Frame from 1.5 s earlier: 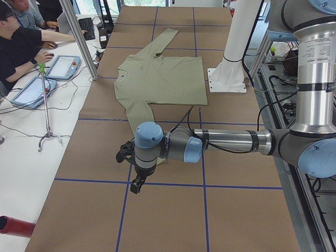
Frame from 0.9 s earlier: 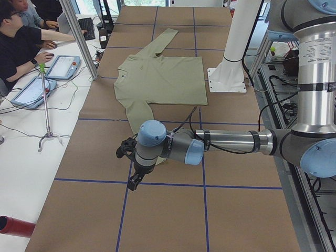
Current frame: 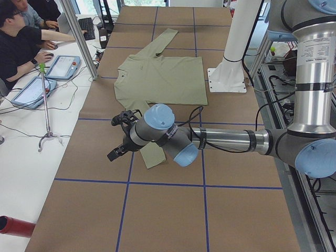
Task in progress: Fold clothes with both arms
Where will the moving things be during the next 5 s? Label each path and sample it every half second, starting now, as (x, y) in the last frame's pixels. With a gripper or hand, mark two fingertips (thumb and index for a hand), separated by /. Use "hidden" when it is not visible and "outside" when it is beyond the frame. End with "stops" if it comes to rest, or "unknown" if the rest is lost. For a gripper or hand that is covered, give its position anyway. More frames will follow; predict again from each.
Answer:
robot's right gripper: (165, 4)/(162, 0) (162, 17)/(162, 13) (165, 29)/(165, 26) (168, 30)/(168, 27) (168, 30)/(168, 28) (168, 31)/(168, 28) (168, 31)/(168, 29) (168, 31)/(168, 30) (167, 30)/(167, 30) (165, 25)/(165, 25) (155, 23)/(155, 23)

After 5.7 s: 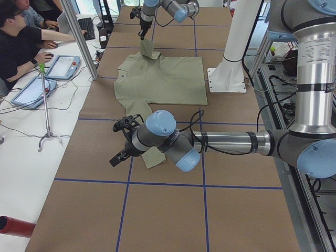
hand on the left: (50, 54)/(54, 55) (50, 54)/(54, 55) (50, 54)/(54, 55) (50, 54)/(54, 55) (50, 54)/(54, 55) (50, 54)/(54, 55) (50, 54)/(54, 55) (50, 54)/(54, 55) (50, 54)/(54, 55) (50, 54)/(54, 55) (46, 31)/(51, 33)
hand on the right: (83, 35)/(87, 31) (83, 35)/(87, 31) (83, 35)/(87, 31) (83, 35)/(87, 31) (83, 35)/(87, 31) (83, 35)/(87, 31) (83, 35)/(87, 31) (83, 35)/(87, 31) (83, 35)/(87, 31) (83, 35)/(87, 31) (72, 38)/(75, 35)
robot's left gripper: (114, 164)/(130, 153) (115, 168)/(131, 157) (115, 170)/(131, 158) (115, 171)/(131, 159) (110, 169)/(125, 156) (121, 167)/(133, 153) (137, 168)/(143, 154) (148, 166)/(151, 156) (148, 167)/(150, 159) (147, 168)/(150, 160) (148, 169)/(150, 162)
robot's right gripper: (141, 42)/(142, 42) (142, 65)/(142, 65) (142, 75)/(142, 74) (138, 77)/(140, 74) (131, 67)/(136, 60) (134, 46)/(136, 39) (145, 28)/(144, 22) (149, 23)/(147, 18) stops

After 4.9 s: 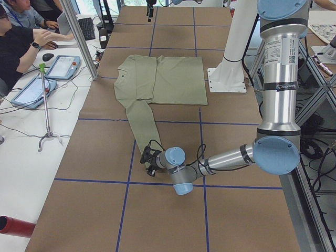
olive green long-sleeve shirt: (156, 89) (156, 89) (156, 89) (156, 89) (157, 86) (158, 84) (158, 82) stops
hand on the left: (46, 31)/(51, 33) outside outside outside outside outside outside outside (69, 34)/(74, 37) (65, 38)/(69, 41) (58, 46)/(62, 48)
hand on the right: (71, 38)/(74, 35) (77, 37)/(81, 34) (84, 36)/(88, 34) (89, 35)/(94, 34) (88, 39)/(93, 38) (87, 37)/(92, 36) (87, 35)/(91, 34) (81, 35)/(85, 34) (64, 41)/(68, 39) (56, 44)/(60, 42) (55, 46)/(58, 44)
robot's left gripper: (148, 169)/(151, 161) (148, 167)/(150, 163) (148, 162)/(148, 161) (144, 149)/(144, 148) (136, 118)/(136, 117) (131, 82)/(131, 82) (132, 62)/(132, 61) (141, 55)/(141, 55) (147, 54)/(147, 54) (147, 54)/(146, 52) (151, 54)/(149, 45)

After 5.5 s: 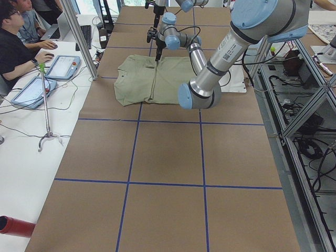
hand on the right: (53, 48)/(57, 46) (53, 48)/(57, 46) (53, 48)/(57, 46) (53, 48)/(57, 46) (53, 48)/(57, 46) (53, 48)/(57, 46) (53, 48)/(57, 46) (53, 48)/(57, 46) (53, 48)/(57, 46) (55, 48)/(59, 46) (62, 47)/(66, 45)
robot's left gripper: (159, 64)/(160, 55) (170, 79)/(171, 67) (188, 95)/(187, 84) (200, 100)/(198, 92) (206, 103)/(203, 95) (207, 105)/(204, 98) (207, 104)/(204, 98) (206, 103)/(205, 100) (205, 99)/(205, 99) (205, 90)/(205, 90) (205, 87)/(205, 86)
robot's right gripper: (157, 36)/(159, 31) (179, 48)/(181, 44) (191, 51)/(193, 49) (192, 50)/(195, 48) (192, 50)/(194, 48) (192, 51)/(194, 49) (192, 51)/(194, 49) (192, 51)/(194, 49) (192, 52)/(194, 49) (193, 53)/(197, 51) (196, 56)/(199, 54)

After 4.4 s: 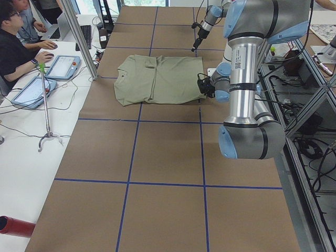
hand on the right: (53, 48)/(57, 46) (60, 47)/(64, 45) (66, 46)/(70, 44) (72, 45)/(76, 44) stops
robot's left gripper: (205, 93)/(205, 92) (205, 87)/(205, 87) (205, 87)/(205, 86) (205, 87)/(205, 86) (205, 87)/(205, 86) (205, 87)/(205, 86) (206, 82)/(206, 82) (213, 65)/(213, 65) (197, 67)/(196, 66) (171, 75)/(171, 75) (147, 81)/(147, 81)
robot's right gripper: (192, 53)/(195, 51) (196, 55)/(199, 54) (197, 58)/(200, 56) (197, 59)/(200, 56) (198, 59)/(201, 57) (199, 59)/(199, 59) (197, 54)/(198, 53) (199, 36)/(199, 36) (187, 39)/(187, 38) (167, 46)/(167, 46) (153, 47)/(153, 47)

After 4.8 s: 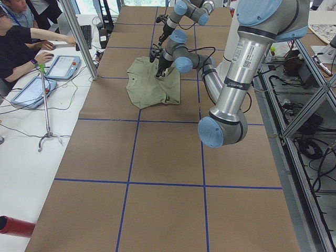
olive green long-sleeve shirt: (154, 80) (152, 81) (151, 81) (151, 81) (151, 81) (151, 81) (151, 81) (151, 81) (151, 81) (150, 82) (147, 85)
robot's left gripper: (156, 77)/(156, 77) (138, 89)/(138, 89) (133, 99)/(133, 99) (133, 101)/(133, 101) (133, 101)/(133, 101) (133, 102)/(133, 99) (143, 101)/(145, 91) (166, 104)/(167, 93) (173, 104)/(173, 96) (173, 101)/(173, 100) (169, 103)/(169, 102)
robot's right gripper: (158, 46)/(159, 46) (146, 51)/(147, 51) (144, 53)/(145, 53) (142, 53)/(142, 53) (140, 55)/(140, 54) (138, 55)/(139, 54) (139, 56)/(143, 51) stops

